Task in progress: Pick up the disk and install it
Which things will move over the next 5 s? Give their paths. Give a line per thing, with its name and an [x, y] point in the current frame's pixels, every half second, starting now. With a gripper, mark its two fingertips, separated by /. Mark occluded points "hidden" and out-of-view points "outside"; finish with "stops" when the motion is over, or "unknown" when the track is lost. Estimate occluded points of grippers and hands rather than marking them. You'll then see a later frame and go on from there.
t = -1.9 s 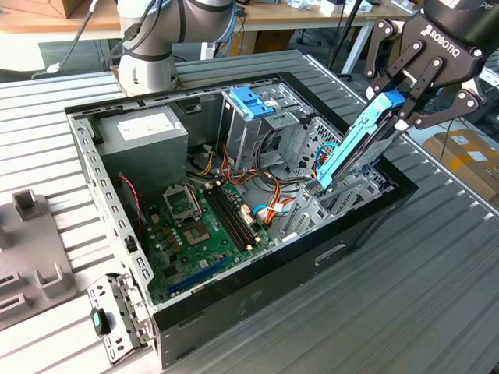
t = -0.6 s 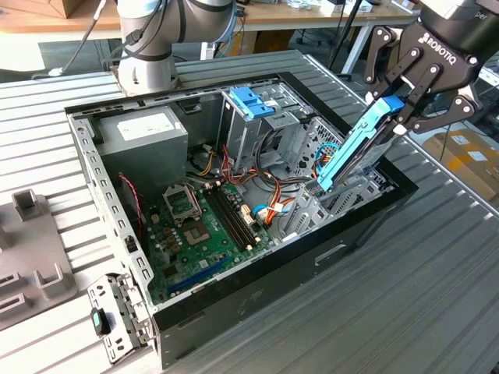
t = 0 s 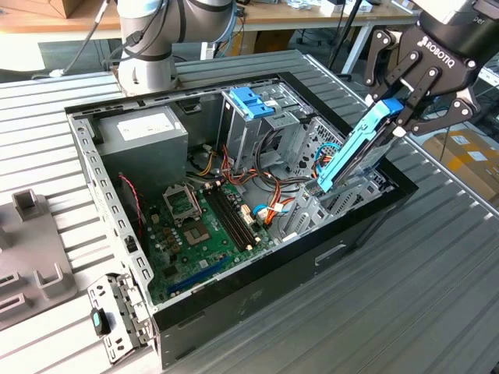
hard disk in blue caddy: [372, 142] [371, 142] [369, 143] [365, 143] [363, 144] [362, 145] [360, 147] stops
gripper: [366, 125]/[381, 140] [366, 126]/[381, 142] [365, 128]/[380, 144] [359, 126]/[372, 141] [356, 128]/[370, 143] [355, 129]/[368, 145] [353, 132]/[367, 147] [352, 133]/[366, 148] stops

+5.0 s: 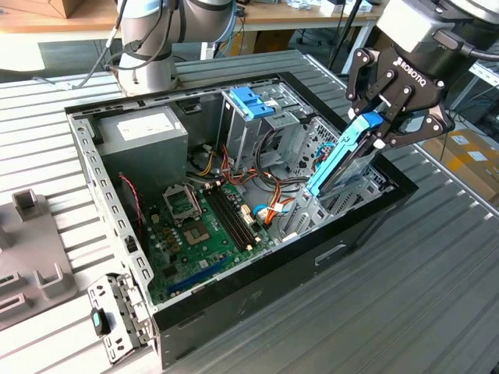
hard disk in blue caddy: [357, 150] [357, 150] [356, 151] [356, 153] [355, 154] [354, 155] [353, 157] [352, 158] [350, 160] [349, 162] [348, 163]
gripper: [350, 136]/[364, 152] [349, 138]/[363, 153] [349, 139]/[362, 155] [348, 141]/[361, 156] [346, 145]/[359, 160] [343, 148]/[356, 163] [343, 150]/[355, 165] stops

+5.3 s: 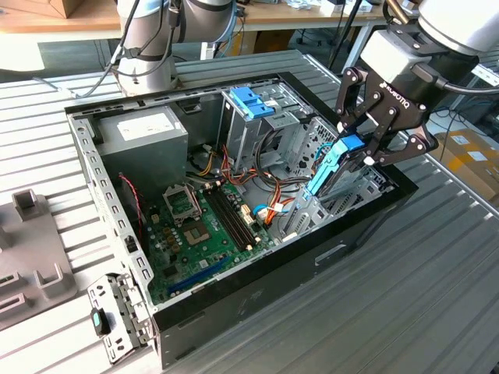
hard disk in blue caddy: [347, 164] [341, 173] [335, 181] [329, 189] [322, 198] stops
gripper: [341, 148]/[357, 167] [341, 149]/[357, 168] [339, 146]/[359, 169] [339, 146]/[359, 169] [340, 148]/[357, 168] [345, 155]/[351, 162] [348, 158]/[348, 159] [348, 158]/[348, 159] [348, 158]/[348, 159] [351, 157]/[351, 158] [354, 156]/[354, 157]

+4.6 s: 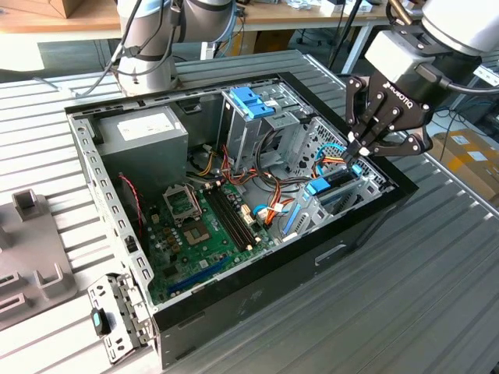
gripper: [352, 157]/[352, 157] [354, 156]/[354, 157] [357, 156]/[357, 156] [359, 155]/[359, 155] [361, 155]/[361, 155] [363, 154]/[363, 154] [365, 153]/[365, 154] [367, 153]/[368, 153] [369, 152]/[370, 152] stops

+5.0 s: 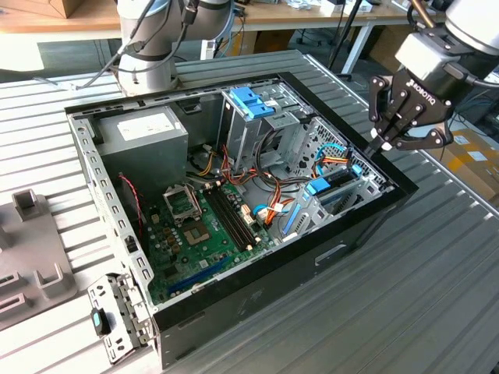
gripper: [373, 152]/[373, 152] [374, 152]/[374, 153] [376, 153]/[376, 153] [377, 153]/[378, 153] [379, 153]/[379, 153] [380, 153]/[380, 153] [382, 152]/[382, 153] stops

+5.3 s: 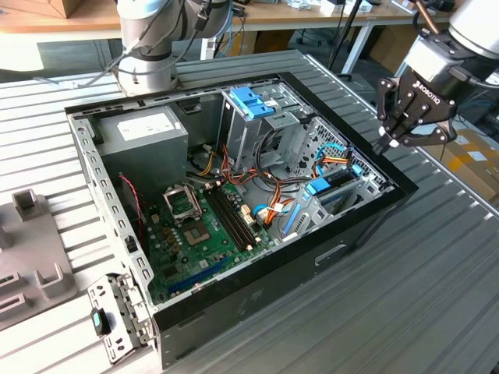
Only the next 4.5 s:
gripper: [381, 148]/[381, 148] [378, 147]/[378, 147] [375, 145]/[375, 145] [374, 145]/[374, 145] [373, 145]/[373, 145] [373, 145]/[373, 146] [371, 145]/[374, 147] [365, 139]/[381, 152] stops

